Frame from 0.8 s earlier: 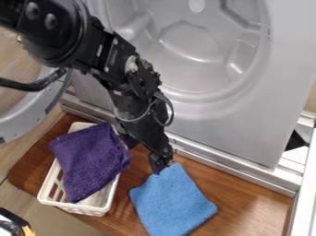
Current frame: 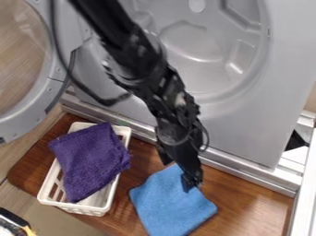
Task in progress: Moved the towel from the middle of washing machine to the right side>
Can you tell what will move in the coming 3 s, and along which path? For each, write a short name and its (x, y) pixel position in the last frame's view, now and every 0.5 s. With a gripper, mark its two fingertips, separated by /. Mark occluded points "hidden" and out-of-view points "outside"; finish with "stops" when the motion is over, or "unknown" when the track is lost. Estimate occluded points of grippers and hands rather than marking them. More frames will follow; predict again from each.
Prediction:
blue towel: (172, 202) (172, 202) (171, 204) (180, 202) (222, 202) (233, 205) (244, 209)
black robot gripper: (165, 165)/(187, 191) (164, 177)/(186, 204) (162, 190)/(184, 217) (176, 186)/(196, 213) (222, 185)/(239, 215) (235, 185)/(251, 217) (248, 184)/(263, 218)

